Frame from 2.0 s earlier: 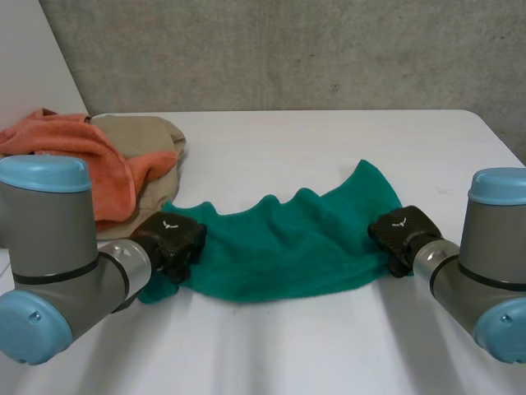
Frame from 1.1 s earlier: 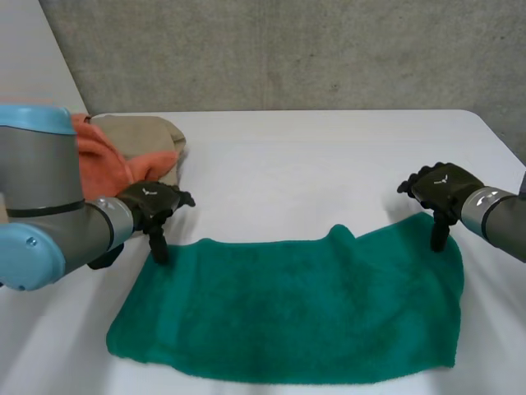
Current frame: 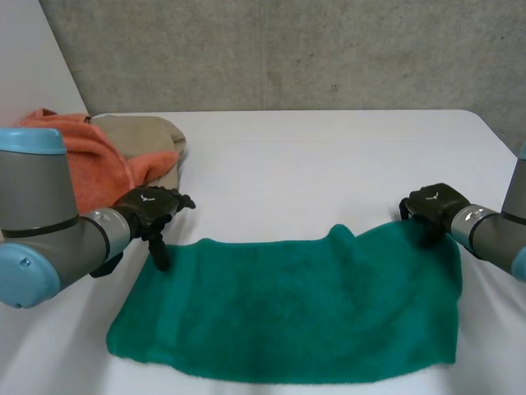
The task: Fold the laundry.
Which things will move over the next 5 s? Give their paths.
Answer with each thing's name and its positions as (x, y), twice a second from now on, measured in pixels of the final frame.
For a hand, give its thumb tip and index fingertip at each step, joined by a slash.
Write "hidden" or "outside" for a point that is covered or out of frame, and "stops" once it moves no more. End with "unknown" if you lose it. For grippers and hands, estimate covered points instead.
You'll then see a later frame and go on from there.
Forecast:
green towel: (296, 306) (296, 306) (296, 306) (296, 306) (296, 306) (296, 306) (295, 304) (293, 282) (292, 229) (282, 196) (291, 195)
left robot hand: (164, 268)/(195, 207) (172, 266)/(203, 205) (171, 267)/(202, 205) (175, 263)/(206, 201) (180, 259)/(209, 196) (185, 259)/(215, 197) (186, 261)/(216, 197) (205, 238)/(232, 184) (208, 192)/(220, 171) (191, 232)/(200, 215) (187, 230)/(197, 212)
right robot hand: (424, 243)/(404, 220) (419, 200)/(408, 182) (420, 246)/(408, 221) (415, 219)/(404, 199) (410, 192)/(401, 178) (404, 201)/(391, 170) (360, 247)/(337, 214) (350, 183)/(341, 170) (369, 132)/(359, 116) (373, 224)/(360, 205) (405, 229)/(383, 188)

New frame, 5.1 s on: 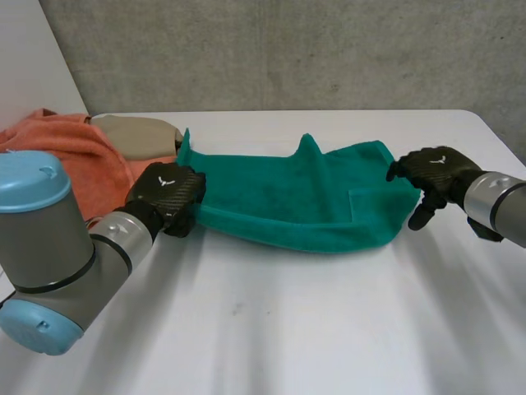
green towel: (294, 196) (294, 196) (293, 194) (293, 198) (293, 200) (299, 210) (302, 216) (300, 207) (309, 150) (317, 94) (301, 187)
left robot hand: (187, 228)/(197, 209) (186, 231)/(196, 212) (177, 235)/(187, 216) (181, 238)/(191, 220) (177, 244)/(187, 225) (180, 255)/(190, 236) (185, 247)/(196, 228) (182, 249)/(193, 230) (175, 185)/(185, 166) (167, 120)/(177, 102) (181, 250)/(197, 216)
right robot hand: (413, 226)/(389, 179) (383, 214)/(348, 183) (427, 189)/(411, 170) (380, 207)/(353, 175) (404, 219)/(390, 201) (443, 240)/(429, 213) (436, 263)/(413, 216) (438, 236)/(427, 220) (459, 171)/(449, 154) (480, 107)/(471, 87) (457, 205)/(445, 191)

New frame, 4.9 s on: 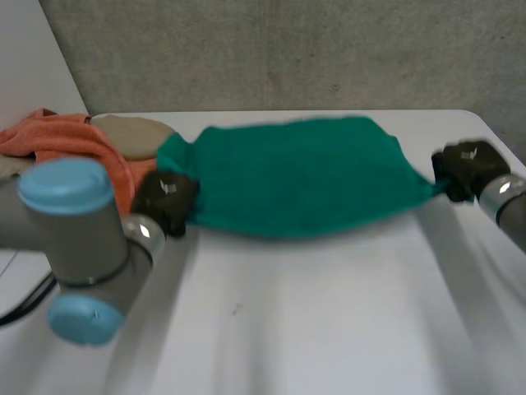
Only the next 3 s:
green towel: (296, 174) (310, 214) (310, 219) (312, 201) (314, 153) (317, 105) (319, 76)
left robot hand: (181, 229)/(191, 212) (179, 275)/(213, 217) (181, 253)/(216, 220) (182, 236)/(207, 214) (168, 179)/(186, 161) (153, 123)/(165, 108) (145, 89)/(153, 76)
right robot hand: (450, 192)/(438, 179) (468, 232)/(455, 219) (465, 237)/(452, 224) (470, 221)/(458, 207) (477, 173)/(466, 158) (484, 126)/(474, 109) (488, 97)/(478, 79)

